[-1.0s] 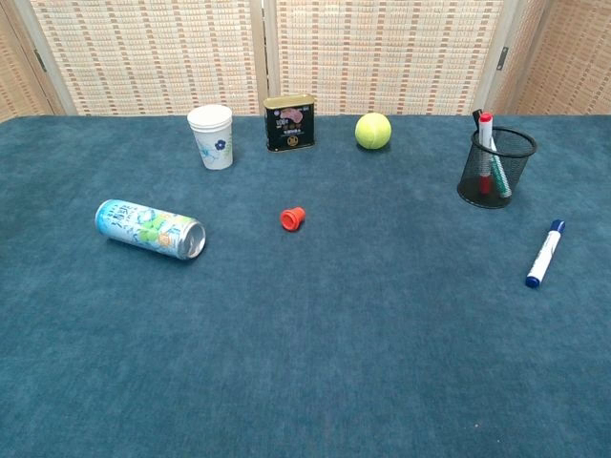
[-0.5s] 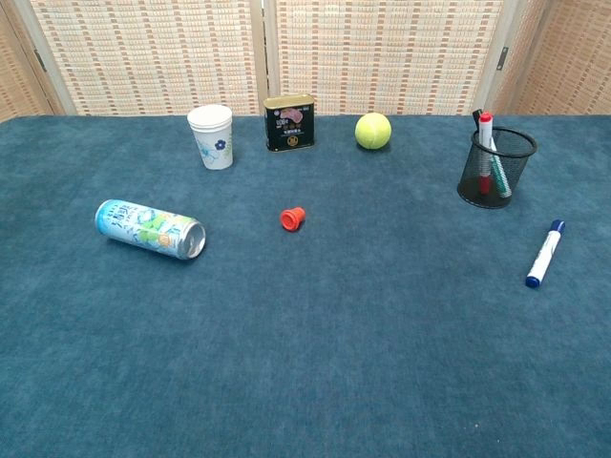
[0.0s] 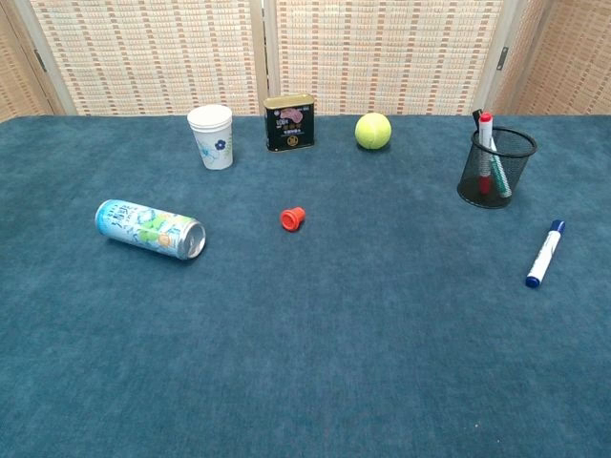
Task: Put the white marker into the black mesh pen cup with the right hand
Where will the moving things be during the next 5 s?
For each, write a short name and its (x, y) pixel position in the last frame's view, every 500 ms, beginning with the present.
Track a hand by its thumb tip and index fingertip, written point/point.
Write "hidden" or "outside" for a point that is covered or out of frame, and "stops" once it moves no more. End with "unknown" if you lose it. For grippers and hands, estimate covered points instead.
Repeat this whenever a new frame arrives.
white marker with blue cap: (545, 254) (545, 254) (540, 252) (535, 248) (540, 249) (541, 252) (555, 259) (555, 259) (557, 255) (558, 237) (546, 191)
right robot hand: outside (598, 260)/(585, 220) (542, 263)/(528, 230) (529, 265)/(521, 236) (530, 267)/(535, 244) (529, 268)/(545, 245) (526, 265)/(540, 245) (526, 265)/(528, 249) (531, 269)/(540, 254) (524, 253)/(538, 227) (507, 207)/(523, 175)

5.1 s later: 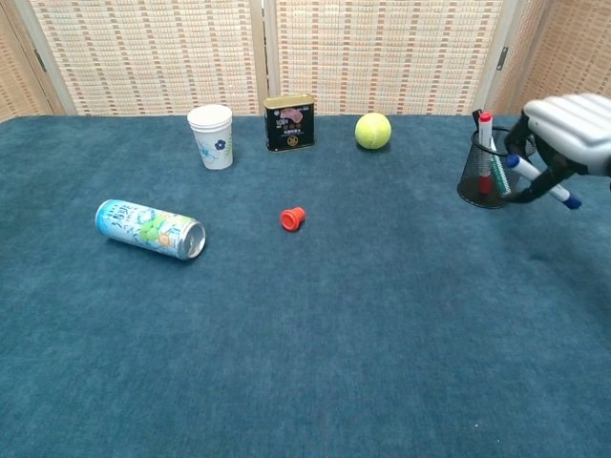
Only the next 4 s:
white marker with blue cap: (543, 181) (521, 119) (542, 82) (552, 78) (543, 91) (535, 123) (498, 154) stops
right robot hand: (503, 198)/(520, 164) (480, 134)/(503, 94) (496, 87)/(525, 74) (508, 78)/(534, 71) (503, 88)/(526, 82) (504, 118)/(524, 111) (515, 138)/(518, 93) (545, 158)/(534, 78) outside

